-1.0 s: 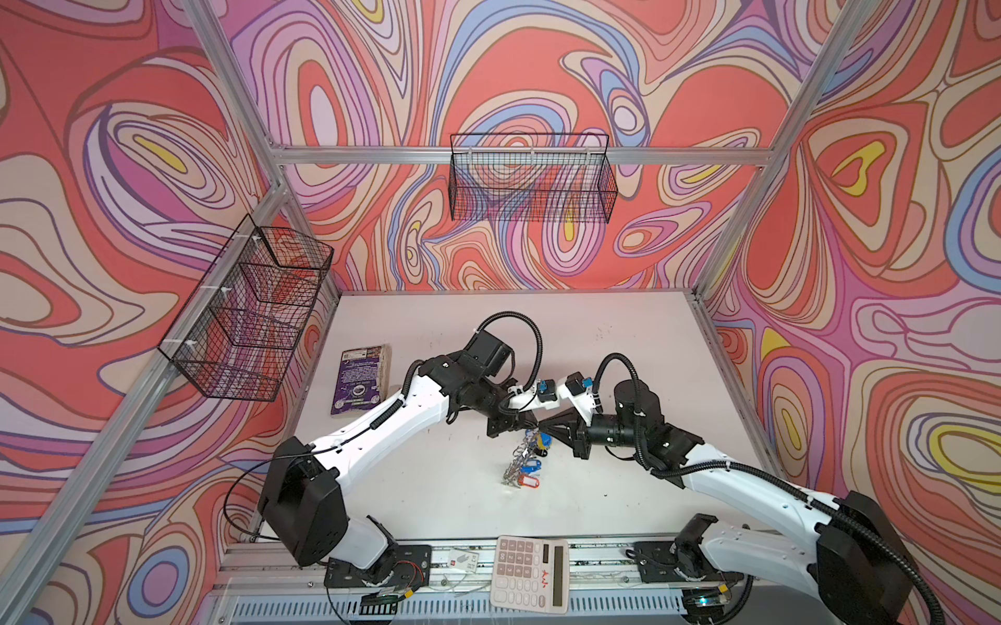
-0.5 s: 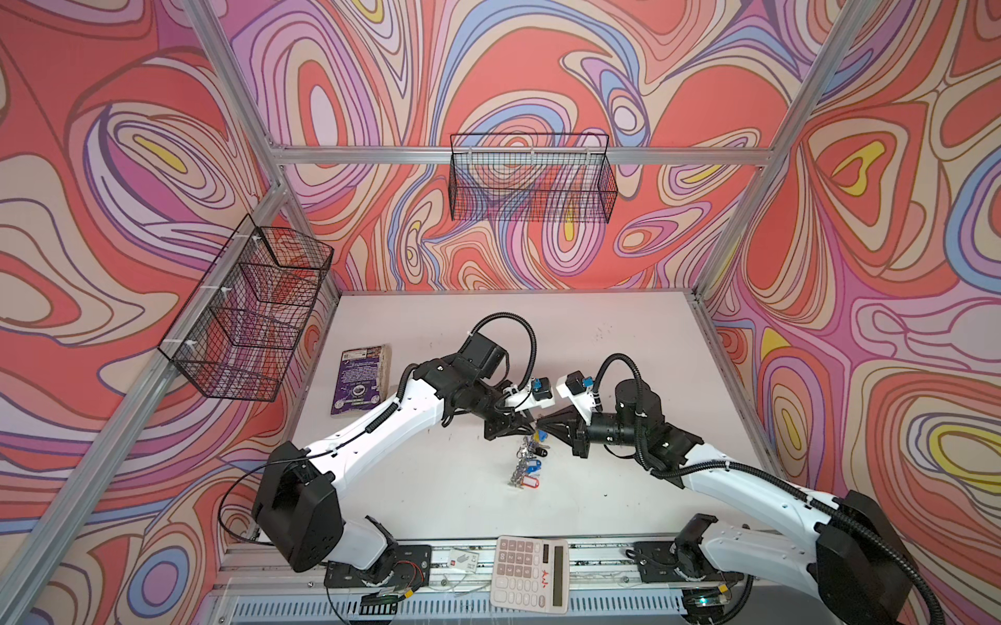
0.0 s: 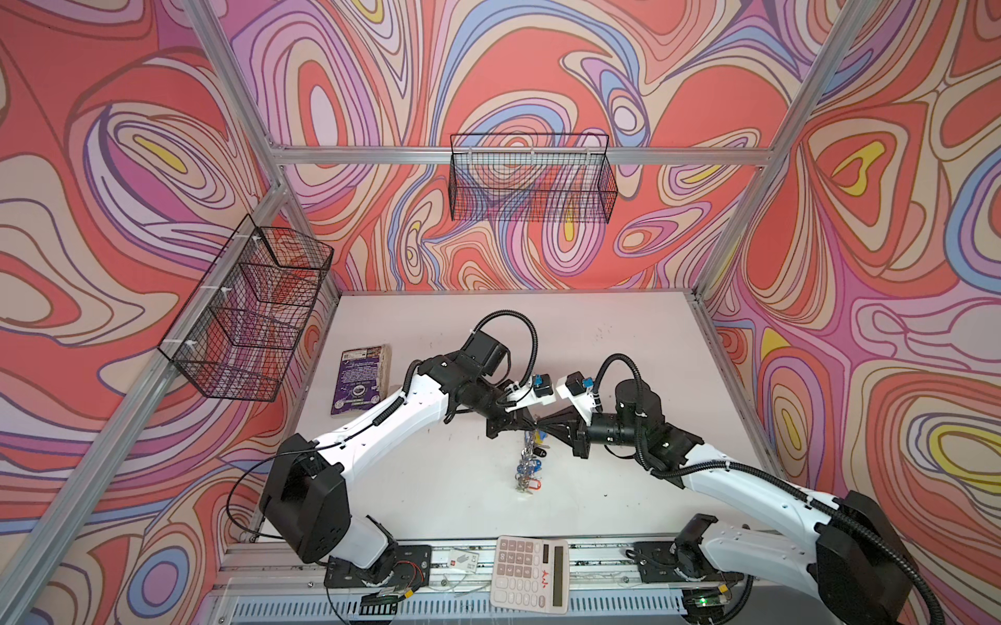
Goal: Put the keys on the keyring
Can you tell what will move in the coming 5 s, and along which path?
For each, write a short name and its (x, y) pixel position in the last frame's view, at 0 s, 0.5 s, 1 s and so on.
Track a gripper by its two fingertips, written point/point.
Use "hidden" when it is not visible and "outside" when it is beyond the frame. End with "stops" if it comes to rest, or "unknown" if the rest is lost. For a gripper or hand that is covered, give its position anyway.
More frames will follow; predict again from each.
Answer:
large keyring with tagged keys: (530, 458) (533, 450) (539, 443) (541, 444) (542, 447) (542, 444) (541, 434) (544, 420) (561, 397) (545, 413) (540, 419)
robot's left gripper: (535, 428)/(535, 428) (534, 418)/(534, 418) (539, 408)/(539, 409) (538, 411)/(538, 411) (540, 416)/(540, 416) (539, 412)/(539, 412) (542, 403)/(542, 403) (540, 393)/(540, 393) (559, 368)/(560, 368) (486, 371)/(518, 382) (378, 374)/(418, 365)
robot's right gripper: (537, 424)/(537, 424) (556, 392)/(559, 387) (550, 401)/(559, 389) (542, 415)/(555, 395) (540, 416)/(546, 402) (547, 411)/(547, 411) (541, 418)/(541, 418) (580, 381)/(606, 374) (588, 371)/(620, 369) (596, 371)/(629, 372) (643, 364)/(681, 378)

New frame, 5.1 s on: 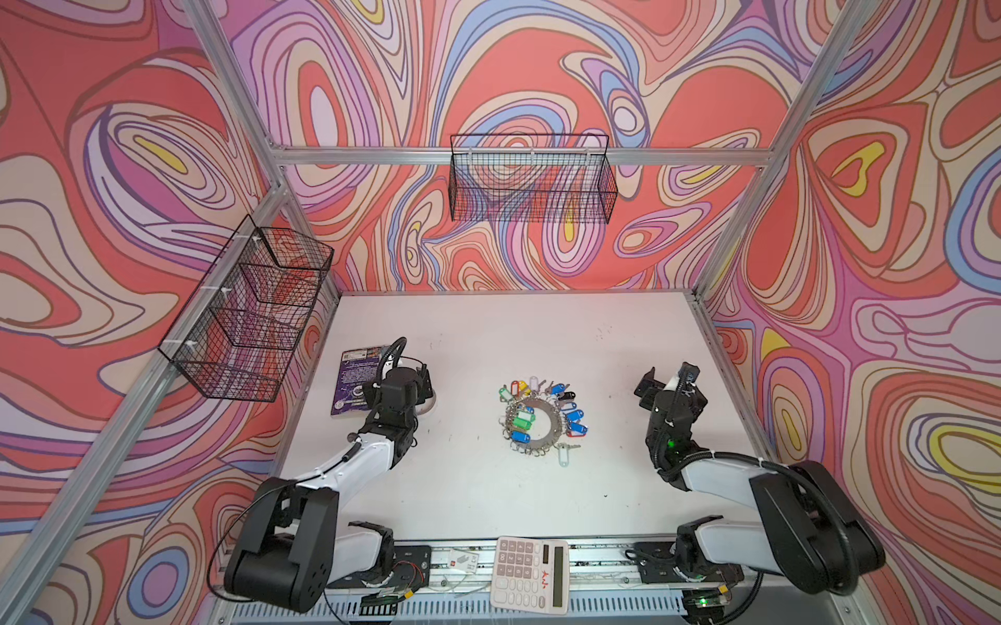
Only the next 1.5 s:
robot's right gripper: (653, 369)/(691, 385) (649, 361)/(686, 373) (640, 361)/(676, 370) (640, 361)/(676, 370)

